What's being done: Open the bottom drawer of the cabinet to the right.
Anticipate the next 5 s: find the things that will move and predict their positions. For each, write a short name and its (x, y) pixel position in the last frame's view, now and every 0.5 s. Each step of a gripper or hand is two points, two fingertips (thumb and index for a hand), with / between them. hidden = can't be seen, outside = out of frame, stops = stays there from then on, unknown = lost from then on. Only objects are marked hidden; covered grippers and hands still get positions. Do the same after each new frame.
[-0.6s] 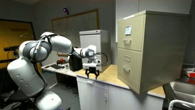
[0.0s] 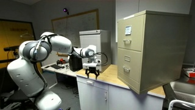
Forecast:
human hand: outside outside outside (3, 89)/(2, 92) (4, 88)/(4, 91) (6, 87)/(5, 90) (6, 88)/(5, 91) stops
gripper: (96, 79)/(89, 78) (98, 78)/(91, 76) (104, 69)/(98, 67) (114, 63)/(107, 62) (123, 65)/(117, 62) (129, 68)/(123, 64) (131, 68)/(126, 62) (129, 74)/(125, 68) (128, 75)/(125, 68) (128, 75)/(126, 68) (129, 76)/(127, 70)

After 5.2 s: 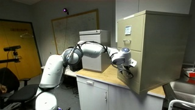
olive metal drawer with silver handle: (129, 64) (128, 64) (128, 65) (127, 66) (125, 67) (124, 68) (123, 69) (122, 70) (121, 70) (120, 70) (119, 71)
gripper: (129, 74)/(127, 70) (128, 72)/(127, 71) (127, 72)/(126, 71) (124, 74)/(122, 72) (118, 75)/(117, 73) (111, 77)/(110, 75) (109, 77)/(108, 75) (109, 79)/(107, 75) (109, 81)/(105, 75) (106, 82)/(102, 75) (102, 67)/(97, 62)

